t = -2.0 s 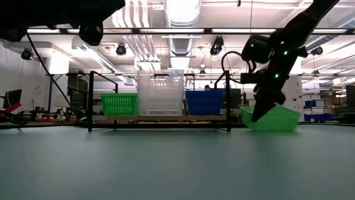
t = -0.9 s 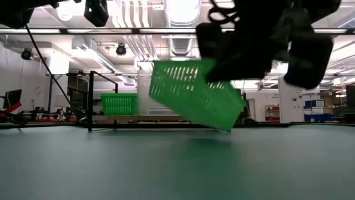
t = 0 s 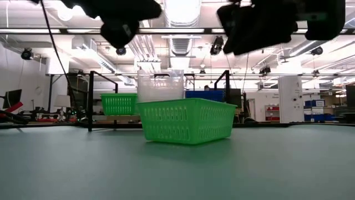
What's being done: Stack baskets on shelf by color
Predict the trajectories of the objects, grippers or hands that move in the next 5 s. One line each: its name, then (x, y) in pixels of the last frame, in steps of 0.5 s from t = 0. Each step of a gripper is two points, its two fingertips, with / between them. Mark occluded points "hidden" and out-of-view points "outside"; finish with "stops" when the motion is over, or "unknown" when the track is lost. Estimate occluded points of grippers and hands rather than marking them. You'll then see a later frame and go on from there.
green plastic basket: (186, 121) (186, 121) (187, 120) (179, 101) (161, 53) (139, 19) (113, 41) (118, 65) (120, 79) (122, 80) (121, 85)
robot's left gripper: (152, 10)/(152, 10) (169, 67)/(165, 63) (178, 96)/(173, 97) (185, 102)/(184, 102) (181, 24)/(181, 24) outside (121, 31)/(121, 31) (126, 59)/(126, 59) (127, 76)/(127, 76) (130, 75)/(130, 75) (130, 80)/(130, 80)
robot's right gripper: (230, 55)/(222, 54) (238, 22)/(234, 22) (242, 35)/(239, 35) (241, 36)/(237, 36) (239, 38)/(235, 38) (236, 40)/(233, 39) (236, 39)/(233, 39) (238, 43)/(235, 43) stops

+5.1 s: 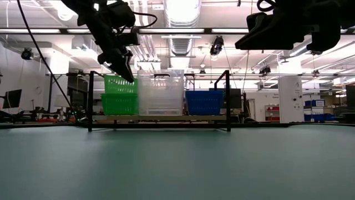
green plastic basket: (121, 86) (121, 86) (121, 86) (122, 87) (122, 91) (121, 96) (121, 101) stops
robot's left gripper: (131, 80)/(130, 80) (132, 64)/(131, 65) (128, 76)/(127, 77) (127, 80)/(127, 80) (127, 81)/(127, 81) (127, 69)/(125, 70) (148, 63)/(148, 63) (145, 82)/(145, 82) (146, 59)/(146, 59) (109, 41)/(109, 41) (85, 40)/(85, 40)
robot's right gripper: (238, 44)/(235, 44) (238, 44)/(235, 44) (238, 45)/(236, 44) (239, 46)/(236, 46) (239, 45)/(236, 45) (240, 45)/(236, 45) (240, 46)/(237, 46) (239, 45)/(236, 45) (246, 58)/(243, 58) (249, 52)/(247, 52) (267, 55)/(265, 55)

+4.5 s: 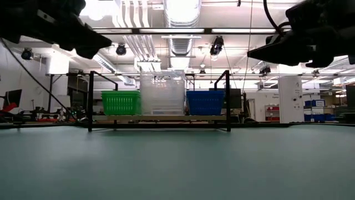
robot's left gripper: (109, 41)/(109, 41) (85, 40)/(85, 40) (79, 26)/(79, 26) (82, 31)/(82, 31) (83, 38)/(83, 38) (85, 45)/(85, 45) (85, 50)/(85, 50) stops
robot's right gripper: (249, 52)/(247, 52) (267, 55)/(265, 55) (280, 36)/(280, 36) (286, 29)/(286, 29) (283, 41)/(283, 41) stops

